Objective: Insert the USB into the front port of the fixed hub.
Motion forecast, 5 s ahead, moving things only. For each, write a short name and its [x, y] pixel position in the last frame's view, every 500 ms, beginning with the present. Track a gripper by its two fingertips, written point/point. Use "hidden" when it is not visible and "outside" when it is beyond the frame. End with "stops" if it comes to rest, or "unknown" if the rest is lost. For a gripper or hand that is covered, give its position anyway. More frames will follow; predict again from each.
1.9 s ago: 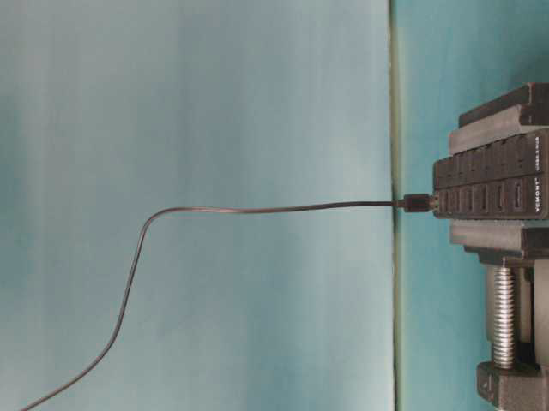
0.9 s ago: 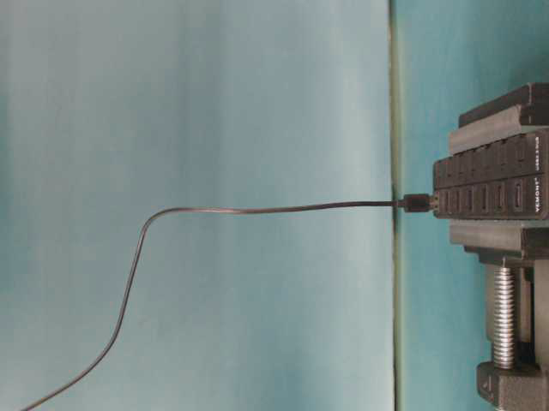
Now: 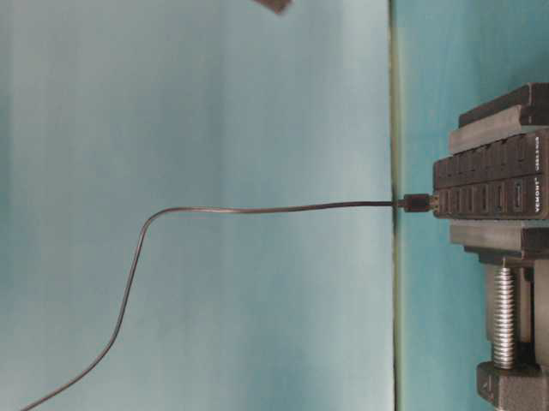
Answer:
black USB plug: [420, 203] [420, 203] [420, 203] [420, 203] [420, 203] [420, 203] [420, 203] [420, 203] [420, 203] [420, 202] [397, 197]
robot's right gripper: outside [334, 75]/[334, 75] [378, 132]/[378, 132] [393, 177]/[393, 177] [381, 189]/[381, 189] [390, 186]/[386, 183] [418, 201]/[385, 184] [414, 232]/[384, 211] [407, 228]/[389, 216] [402, 221]/[399, 220] [373, 216]/[371, 214]

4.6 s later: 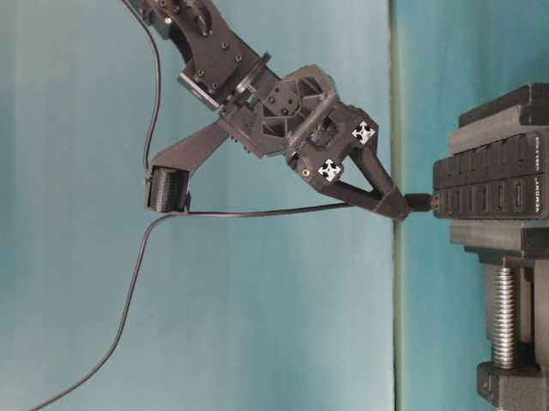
black USB plug: [420, 202] [390, 196] [360, 189] [339, 185] [370, 189] [421, 194] [452, 200] [473, 200] [483, 200] [485, 200] [487, 199]
robot's right gripper: [401, 220]/[399, 218] [359, 210]/[357, 208] [294, 207]/[293, 206] [305, 202]/[304, 201] [318, 214]/[318, 213] [391, 217]/[390, 216] [425, 226]/[423, 225] [442, 228]/[440, 227] [450, 229]/[447, 228] [450, 229]/[448, 228] [458, 227]/[455, 226]

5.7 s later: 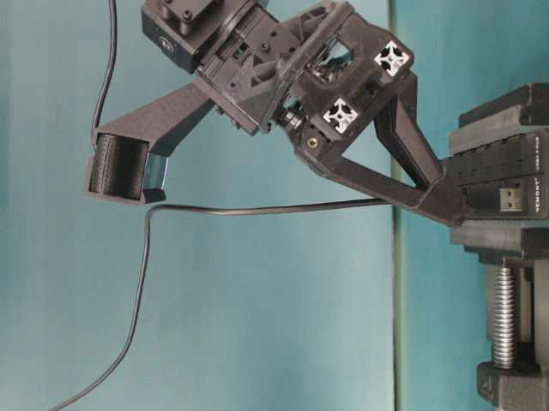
black USB plug: [491, 199] [488, 199] [472, 206] [456, 210] [458, 199] [475, 197] [492, 196] [497, 196] [500, 195] stops
robot's right gripper: [459, 226]/[456, 226] [458, 227]/[455, 226] [429, 238]/[427, 237] [414, 247]/[412, 247] [414, 233]/[412, 232] [451, 225]/[449, 225] [464, 220]/[461, 220] [483, 216]/[480, 216] [507, 202]/[505, 202] [517, 200]/[514, 200] [515, 206]/[508, 205]

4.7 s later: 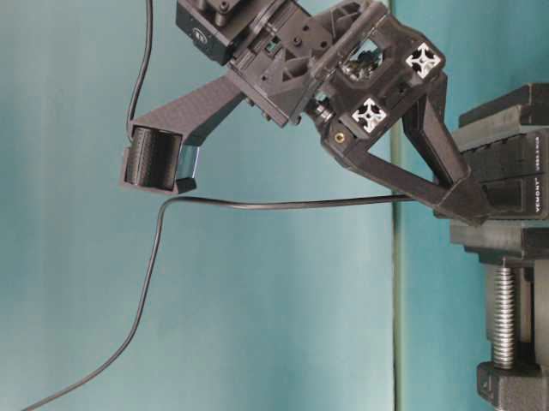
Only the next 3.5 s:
robot's right gripper: [516, 200]/[513, 200] [546, 202]/[522, 199] outside/[497, 185] [472, 167]/[430, 161] [403, 115]/[377, 120] [369, 36]/[353, 61] outside/[385, 9] outside

